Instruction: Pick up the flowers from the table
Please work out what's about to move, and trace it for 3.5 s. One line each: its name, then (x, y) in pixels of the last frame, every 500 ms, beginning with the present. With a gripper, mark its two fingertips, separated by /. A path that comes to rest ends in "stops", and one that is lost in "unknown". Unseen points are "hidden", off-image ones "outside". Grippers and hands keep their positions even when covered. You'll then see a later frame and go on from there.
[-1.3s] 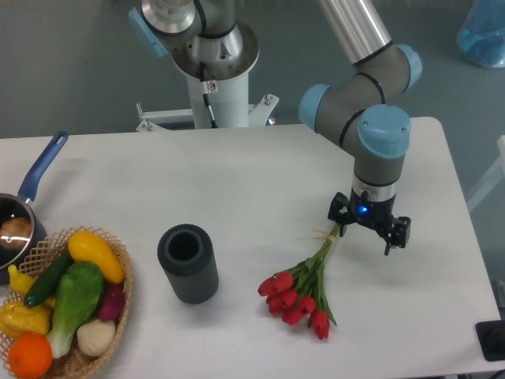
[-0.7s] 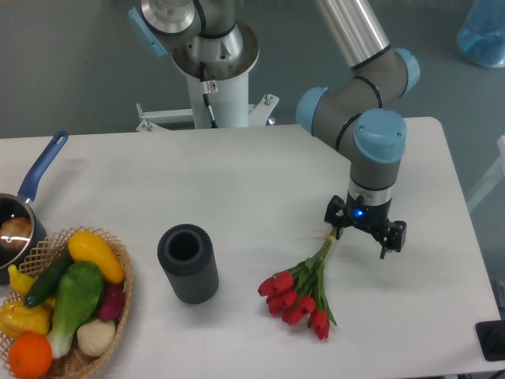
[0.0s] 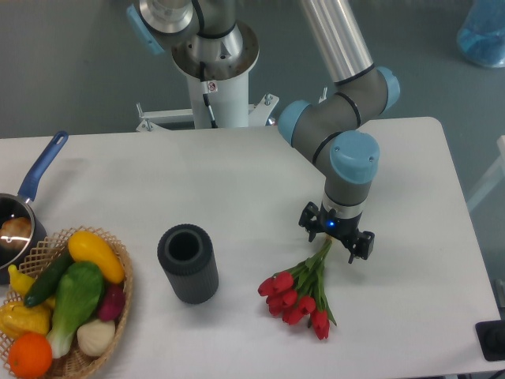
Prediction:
red tulip bouquet: (303, 289) (303, 289) (303, 289) (304, 290) (312, 297) (328, 309) (343, 321) (353, 316)
gripper: (348, 258)/(312, 239) (346, 259)/(310, 239) (341, 260)/(312, 244) (333, 258)/(321, 250) (329, 254)/(326, 252) (346, 268)/(341, 266) (364, 288)/(359, 286) (360, 285)/(354, 282)

